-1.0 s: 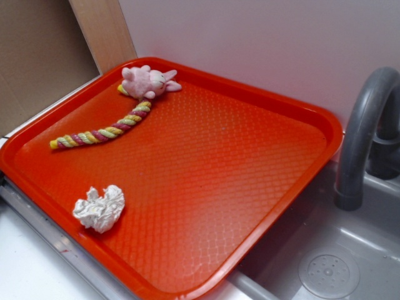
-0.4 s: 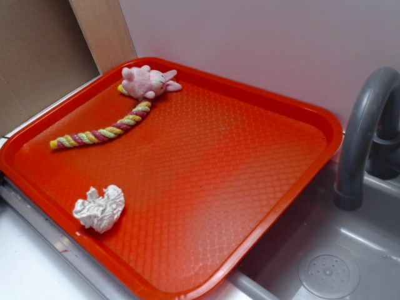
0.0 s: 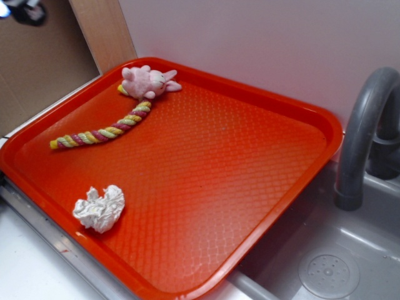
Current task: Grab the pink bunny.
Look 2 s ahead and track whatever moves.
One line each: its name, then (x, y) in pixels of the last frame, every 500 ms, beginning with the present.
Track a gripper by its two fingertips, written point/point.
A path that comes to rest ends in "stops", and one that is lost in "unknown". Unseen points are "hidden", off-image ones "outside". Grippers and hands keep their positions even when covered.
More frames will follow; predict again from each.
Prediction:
pink plush bunny: (148, 82) (148, 82) (148, 82) (156, 82) (145, 73)
robot's right gripper: (5, 13)/(36, 20) (98, 59)/(127, 63) (129, 80)/(158, 87) (146, 88)/(167, 96) (141, 86)/(160, 94)

